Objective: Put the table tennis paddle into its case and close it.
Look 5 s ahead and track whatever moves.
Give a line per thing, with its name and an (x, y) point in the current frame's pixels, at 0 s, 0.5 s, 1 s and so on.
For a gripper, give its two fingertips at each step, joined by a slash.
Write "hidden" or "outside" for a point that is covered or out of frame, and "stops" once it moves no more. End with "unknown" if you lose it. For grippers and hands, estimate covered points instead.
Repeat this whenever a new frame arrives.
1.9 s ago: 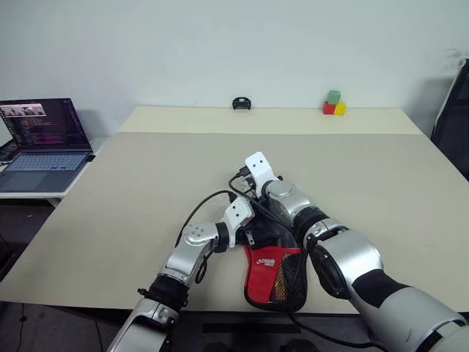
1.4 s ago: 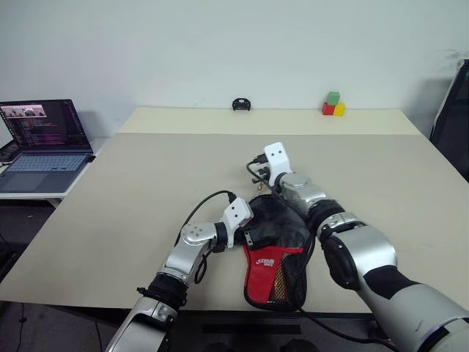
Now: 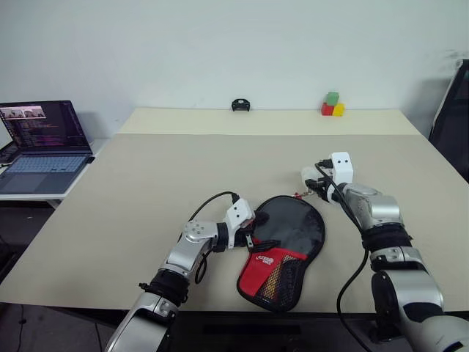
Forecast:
red and black paddle case: (282, 250) (281, 251) (280, 252) (275, 253) (261, 264) (257, 270) (257, 271) (255, 270) (255, 270) (256, 262) (257, 258)
white plush zipper charm: (311, 177) (305, 178) (298, 179) (293, 178) (289, 182) (289, 187) (288, 188) (284, 188) stops
left gripper: (281, 243)/(269, 216) (269, 229)/(257, 204) (256, 215)/(244, 191) (247, 207)/(234, 184) (245, 205)/(232, 183) (249, 209)/(238, 186) (248, 211)/(237, 188) (244, 212)/(231, 189) (240, 214)/(228, 190) (237, 213)/(225, 190) (237, 212)/(224, 189)
right gripper: (305, 182)/(311, 177) (306, 196)/(314, 191) (307, 210)/(316, 204) (291, 210)/(300, 203) (269, 214)/(277, 206) (274, 214)/(281, 205) (272, 219)/(283, 208) (263, 212)/(273, 204) (259, 209)/(270, 204) (262, 204)/(270, 199) (264, 203)/(270, 198)

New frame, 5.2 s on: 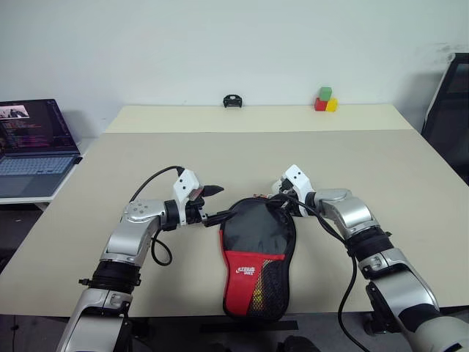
white plush zipper charm: (283, 188) (285, 188) (288, 187) (288, 188) (288, 188) (288, 188) (292, 189) (302, 193) (312, 197) (332, 226) (327, 285)
left gripper: (237, 212)/(224, 189) (254, 221)/(243, 204) (272, 232)/(262, 219) (278, 240)/(270, 215) (281, 243)/(273, 214) (280, 243)/(273, 214) (280, 242)/(272, 214) (279, 241)/(271, 213) (278, 240)/(270, 213) (279, 242)/(272, 214) (280, 244)/(274, 215)
right gripper: (265, 203)/(270, 197) (286, 195)/(295, 188) (304, 184)/(315, 178) (288, 178)/(305, 171) (276, 178)/(294, 172) (277, 182)/(290, 178) (283, 183)/(292, 180) (293, 186)/(302, 184) (303, 190)/(311, 187) (319, 219)/(329, 214) (312, 279)/(323, 270)

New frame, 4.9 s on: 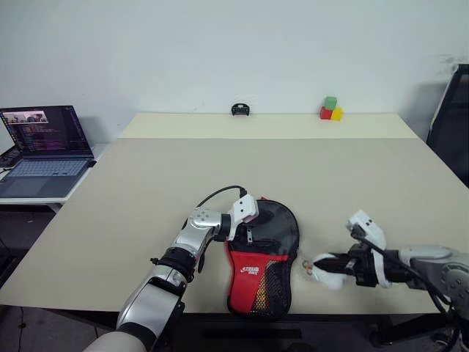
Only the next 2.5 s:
red and black paddle case: (262, 256) (263, 258) (265, 259) (268, 261) (274, 262) (270, 260)
white plush zipper charm: (329, 271) (320, 341) (311, 345) (302, 343) (279, 324) (281, 325)
left gripper: (280, 243)/(273, 215) (281, 246)/(275, 217) (284, 248)/(277, 218) (287, 248)/(281, 219) (292, 248)/(285, 219) (269, 220)/(260, 192)
right gripper: (313, 263)/(324, 255) (308, 340)/(320, 331) (301, 339)/(314, 321) (295, 330)/(308, 302) (314, 229)/(330, 210) (312, 203)/(328, 188)

